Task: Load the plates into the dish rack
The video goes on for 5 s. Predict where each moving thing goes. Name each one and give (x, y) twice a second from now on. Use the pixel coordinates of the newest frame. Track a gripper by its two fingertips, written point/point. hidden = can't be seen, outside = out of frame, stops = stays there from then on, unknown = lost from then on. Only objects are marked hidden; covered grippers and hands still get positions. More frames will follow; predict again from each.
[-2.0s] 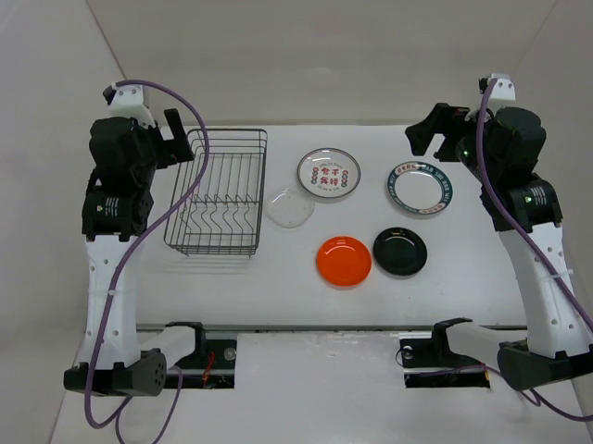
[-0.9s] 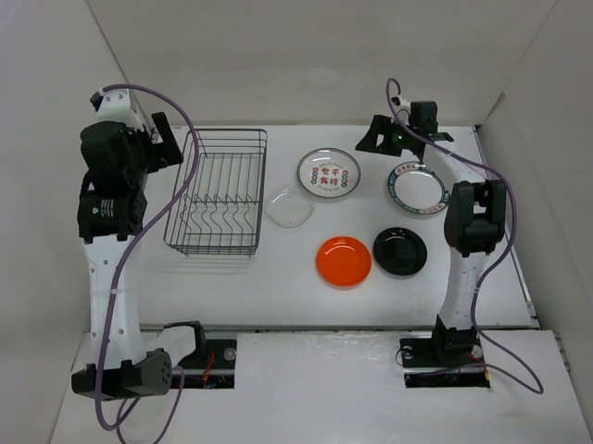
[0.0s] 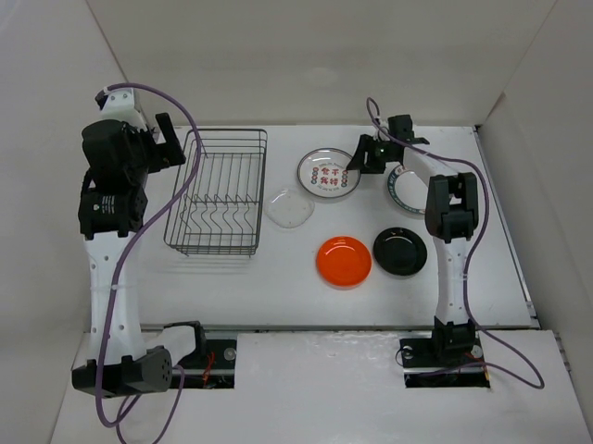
white plate with red characters: (329, 173) (323, 173) (322, 150) (310, 142) (297, 144) (280, 146) (221, 169) (178, 188) (183, 192) (187, 198) (188, 203)
robot's left gripper: (133, 146)/(176, 139) (135, 147)/(178, 140) (168, 136)/(205, 135) (239, 122)/(263, 131) (255, 131)/(267, 138) (253, 134)/(254, 134) (150, 152)/(152, 152) (154, 183)/(156, 183) (159, 188)/(161, 188) (156, 193)/(173, 194) (144, 170)/(185, 171)
robot's right gripper: (347, 169)/(359, 172) (351, 171)/(351, 171) (377, 147)/(377, 147) (339, 137)/(339, 137) (323, 139)/(323, 139) (313, 136)/(329, 128) (333, 141)/(359, 140) (334, 154)/(360, 153) (334, 158)/(360, 157) (322, 171)/(346, 168) (308, 204)/(324, 202)

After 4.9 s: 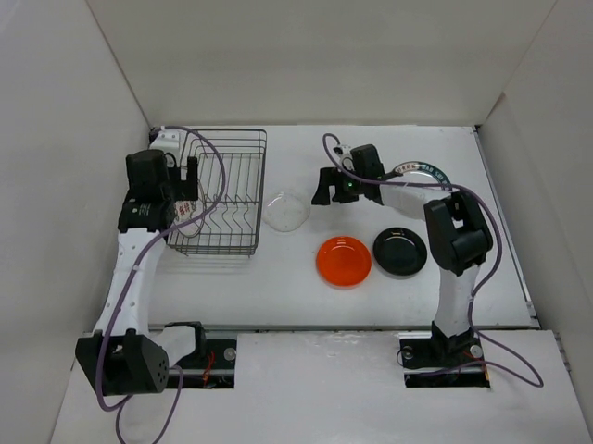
clear glass plate: (286, 211) (286, 211) (288, 211) (312, 181) (299, 164) (271, 170) (227, 179) (194, 187) (196, 192) (197, 195) (198, 198)
robot's left gripper: (147, 181)/(186, 182) (145, 169)/(186, 171) (145, 169)/(186, 170) (182, 144)/(219, 152) (244, 141)/(268, 152) (278, 157)/(279, 158) (209, 146)/(212, 146) (173, 179)/(176, 179) (178, 184)/(180, 184) (179, 191)/(181, 191) (179, 191)/(181, 191)
robot's right gripper: (312, 202)/(331, 199) (304, 206)/(314, 205) (308, 206)/(308, 206) (338, 178)/(338, 178) (327, 161)/(327, 161) (323, 160)/(323, 160) (317, 163)/(346, 162) (324, 169)/(355, 168) stops

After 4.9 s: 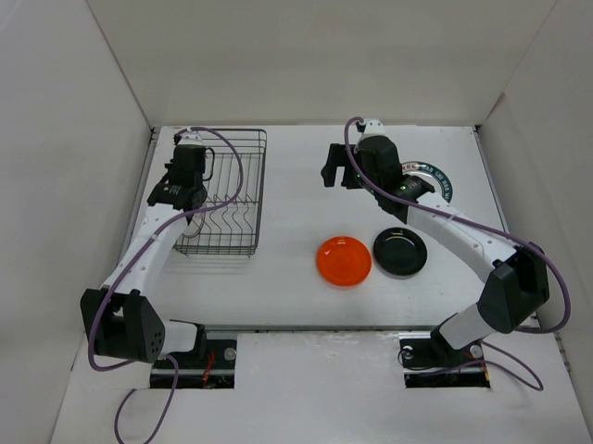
clear glass plate: (198, 198) (198, 199) (199, 200) (201, 202) (206, 206) stops
green-rimmed white plate: (420, 188) (420, 188) (420, 188) (420, 188) (420, 188) (420, 188) (419, 187) (417, 186) (410, 179) (401, 161) (348, 155)
robot's left gripper: (179, 191)/(181, 191) (179, 192)/(181, 192) (180, 193)/(182, 193) (184, 197)/(186, 197) (186, 201)/(199, 202) (180, 144)/(220, 147) (220, 117)/(255, 127) (227, 118)/(260, 130) (227, 117)/(260, 129) (243, 122)/(272, 134) (291, 129)/(310, 149)
robot's right gripper: (323, 171)/(354, 170) (323, 171)/(353, 170) (322, 172)/(352, 170) (322, 175)/(352, 173) (321, 176)/(351, 174) (392, 157)/(419, 167) (438, 181)/(456, 200) (432, 197)/(441, 207) (434, 199)/(434, 199) (431, 184)/(431, 184) (376, 153)/(376, 153)

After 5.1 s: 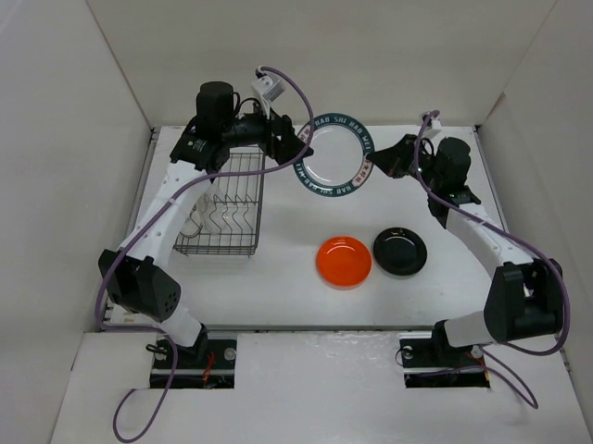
green-rimmed white plate: (334, 154) (329, 155) (293, 152) (252, 144) (218, 153) (204, 173) (200, 186) (198, 199) (196, 203) stops
robot's left gripper: (295, 129)/(313, 150) (291, 131)/(312, 151) (301, 142)/(303, 143) (250, 140)/(252, 141) (173, 161)/(175, 161) (173, 167)/(175, 167) (179, 181)/(181, 181) (183, 189)/(185, 189) (177, 175)/(202, 178) (166, 127)/(212, 134) (174, 136)/(218, 144)
robot's right gripper: (370, 154)/(370, 154) (364, 153)/(364, 153) (359, 152)/(359, 152) (351, 145)/(371, 140) (350, 153)/(371, 150) (350, 155)/(372, 152) (350, 155)/(372, 153) (349, 156)/(371, 153) (346, 162)/(369, 157) (326, 224)/(340, 214) (334, 235)/(347, 227)

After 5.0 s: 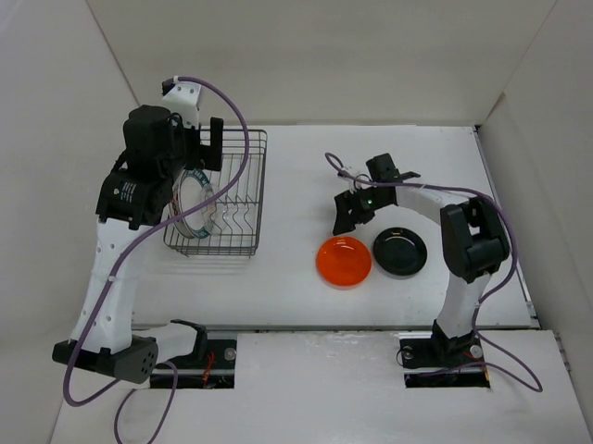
orange plate: (344, 261) (344, 261) (339, 259) (328, 253) (330, 225) (328, 189) (320, 178) (315, 175) (296, 172) (237, 177) (213, 187)
robot's left gripper: (174, 136)/(218, 144) (182, 140)/(224, 150) (183, 140)/(225, 150) (185, 140)/(226, 150) (191, 140)/(232, 151) (240, 138)/(270, 154) (278, 157)/(298, 173) (290, 165)/(292, 167) (282, 163)/(283, 164) (207, 158)/(208, 159) (191, 182)/(192, 182)
robot's right gripper: (333, 233)/(346, 225) (338, 243)/(348, 238) (344, 240)/(349, 238) (347, 240)/(347, 240) (352, 217)/(352, 217) (355, 186)/(355, 186) (349, 172)/(349, 172) (343, 169)/(343, 169) (326, 168)/(345, 162) (330, 164)/(355, 163) (333, 168)/(359, 168)

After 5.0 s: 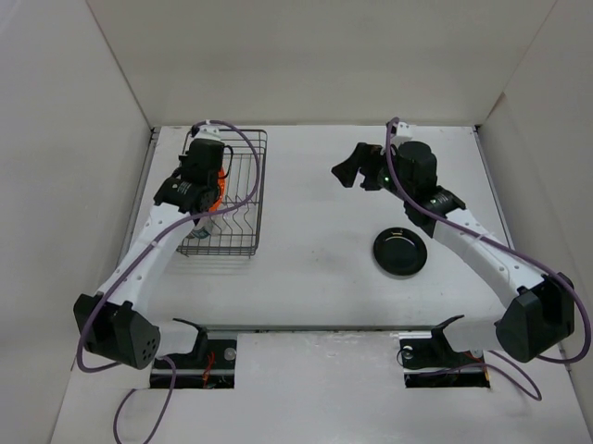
orange plate: (213, 188) (215, 199) (221, 207) stops
black plate: (399, 252) (399, 252) (399, 252) (399, 252) (399, 252) (399, 252) (399, 252) (400, 252) (401, 253) (390, 246) (322, 162)
robot's left gripper: (191, 183)/(193, 183) (193, 190)/(195, 190) (195, 192)/(206, 193) (213, 164)/(250, 173) (323, 200)/(339, 220) (355, 218)/(369, 228) (368, 235)/(384, 243) (376, 237)/(391, 241) (379, 239)/(384, 240) (378, 237)/(379, 237) (297, 152)/(298, 152)
robot's right gripper: (334, 168)/(359, 168) (338, 167)/(363, 167) (340, 166)/(364, 167) (351, 161)/(377, 161) (439, 137)/(471, 146) (451, 151)/(483, 159) (444, 154)/(477, 159) (447, 162)/(479, 164) (447, 163)/(479, 165) (446, 162)/(478, 164) (423, 144)/(457, 149)

